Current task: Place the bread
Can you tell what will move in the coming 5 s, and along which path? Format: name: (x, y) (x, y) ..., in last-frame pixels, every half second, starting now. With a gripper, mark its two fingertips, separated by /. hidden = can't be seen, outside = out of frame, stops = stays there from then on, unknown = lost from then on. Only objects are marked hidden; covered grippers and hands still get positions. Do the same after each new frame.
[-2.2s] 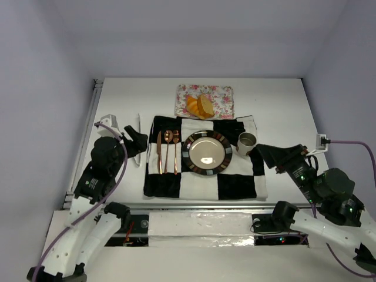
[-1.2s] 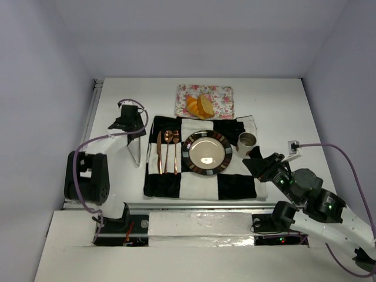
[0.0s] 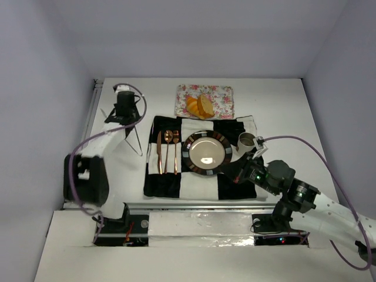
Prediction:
metal tongs: (125, 125) (153, 130) (169, 139) (172, 144) (176, 144) (187, 136) (205, 124) (214, 116) (211, 118) stops
robot's left gripper: (132, 114)/(132, 114) (156, 115)/(157, 115) (171, 126)/(171, 126) (176, 133)/(176, 133) (178, 134)/(177, 138) (175, 130)/(180, 137) (158, 138)/(173, 142) (147, 142)/(165, 145) stops
robot's right gripper: (217, 166)/(217, 166) (183, 164)/(191, 161) (164, 171)/(171, 168) (161, 166)/(165, 164) (166, 160)/(168, 160) (173, 156)/(177, 156) (200, 136)/(206, 137) (210, 131)/(217, 130) (207, 132)/(214, 132) (210, 128)/(216, 127) (211, 135)/(216, 134)

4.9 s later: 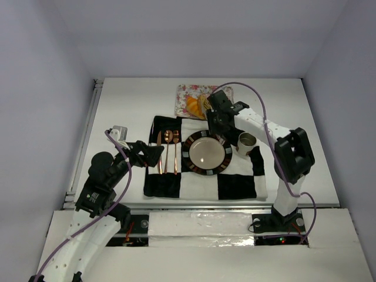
metal tongs: (212, 119) (216, 124) (219, 150) (205, 173) (210, 138) (207, 125) (208, 123) (216, 133) (220, 156) (222, 148) (251, 114)
bread slice: (204, 106) (207, 108) (208, 127) (194, 158) stops
croissant: (195, 107) (195, 107) (195, 107) (195, 107) (195, 107) (195, 107) (195, 105) (199, 114) (202, 140) (203, 147) (204, 149)
robot's right gripper: (211, 132)/(217, 132) (217, 131)/(220, 131) (219, 170)/(221, 170) (202, 191)/(210, 189) (207, 154)/(215, 153) (206, 133)/(215, 131) (208, 137)/(211, 137) (216, 133)/(219, 132) (219, 183)/(222, 183) (215, 170)/(221, 170) (249, 117)/(255, 120)

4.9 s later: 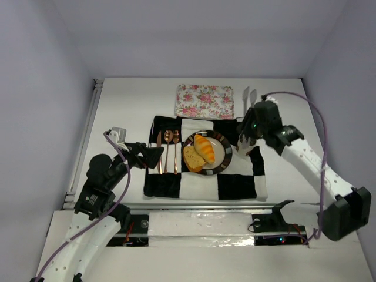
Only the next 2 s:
metal tongs: (248, 115) (262, 111) (266, 114) stops
robot's right gripper: (238, 127)/(244, 130) (264, 116)/(269, 118) (261, 125)/(271, 127) (262, 109)/(279, 115) (257, 124)/(257, 124)

